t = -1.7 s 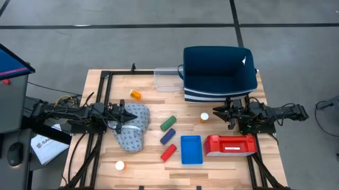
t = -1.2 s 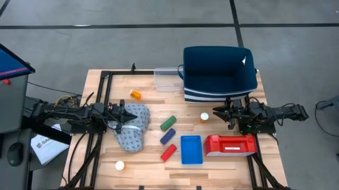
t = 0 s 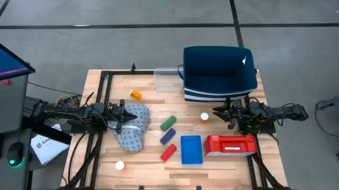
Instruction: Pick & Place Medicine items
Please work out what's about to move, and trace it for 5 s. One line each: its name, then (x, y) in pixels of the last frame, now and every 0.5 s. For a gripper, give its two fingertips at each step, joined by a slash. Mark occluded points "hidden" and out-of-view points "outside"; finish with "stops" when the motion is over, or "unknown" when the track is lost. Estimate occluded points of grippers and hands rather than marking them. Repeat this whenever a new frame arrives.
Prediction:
robot's left gripper: (137, 117)/(137, 117) (137, 117)/(137, 117) (137, 117)/(137, 117) (137, 117)/(137, 117) (137, 117)/(137, 117) (137, 116)/(137, 116) (134, 110)/(134, 110) (129, 110)/(129, 110) (134, 115)/(132, 123) (135, 106)/(138, 115) (130, 114)/(133, 124)
robot's right gripper: (213, 112)/(213, 109) (213, 112)/(213, 109) (213, 112)/(213, 109) (213, 112)/(213, 109) (213, 112)/(213, 109) (213, 112)/(213, 109) (213, 112)/(213, 109) (214, 107)/(214, 103) (221, 126)/(218, 123) (234, 148)/(230, 145) (223, 173)/(215, 165)

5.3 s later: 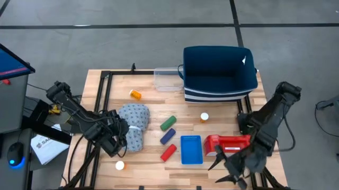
patterned hospital gown: (131, 127) (132, 127) (140, 122) (148, 118) (168, 101) (195, 75) (216, 59) (213, 78) (211, 81) stops
robot's left gripper: (125, 119)/(129, 129) (127, 119)/(134, 129) (134, 125)/(135, 127) (146, 129)/(146, 130) (162, 90)/(162, 92) (210, 59)/(210, 60) (210, 55)/(210, 57) (207, 53)/(210, 63) (163, 81)/(163, 91) (124, 99)/(128, 105) (141, 99)/(147, 105)
robot's right gripper: (216, 183)/(209, 172) outside/(212, 189) outside outside outside outside (207, 183)/(207, 183) outside/(212, 186) outside/(220, 187) outside/(222, 187) outside

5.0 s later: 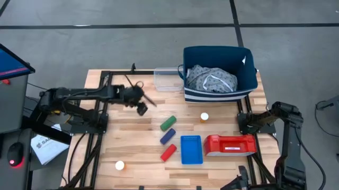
robot's left gripper: (141, 99)/(147, 105) (139, 94)/(137, 107) (141, 89)/(135, 99) (140, 88)/(135, 99) (141, 89)/(137, 100) (140, 89)/(136, 100) (140, 91)/(137, 99) (139, 93)/(138, 98) (142, 94)/(141, 99) (153, 105)/(151, 111) (172, 131)/(170, 137)

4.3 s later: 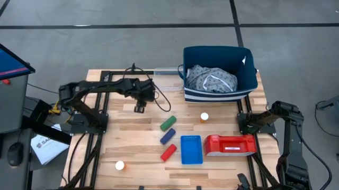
robot's left gripper: (148, 98)/(146, 103) (163, 122)/(161, 128) (185, 136)/(183, 143) (193, 141)/(191, 148) (188, 136)/(187, 142) (185, 139)/(184, 145) (189, 141)/(188, 147) (189, 138)/(188, 146) (188, 143)/(184, 152) (150, 160)/(147, 168) (130, 157)/(128, 170)

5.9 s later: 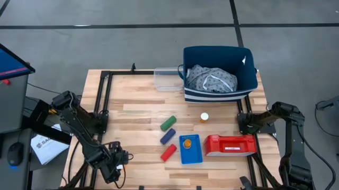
orange pill bottle: (121, 166) (121, 166) (121, 166) (121, 166) (122, 165) (124, 165) (136, 163) (157, 155) (174, 150) (182, 153) (186, 156)
robot's left gripper: (121, 157)/(121, 169) (122, 159)/(121, 171) (122, 159)/(121, 171) (122, 159)/(122, 171) (122, 161)/(122, 169) (124, 160)/(124, 168) (136, 158)/(135, 167) (159, 151)/(157, 160) (173, 142)/(171, 151) (187, 153)/(184, 161) (187, 151)/(184, 159)

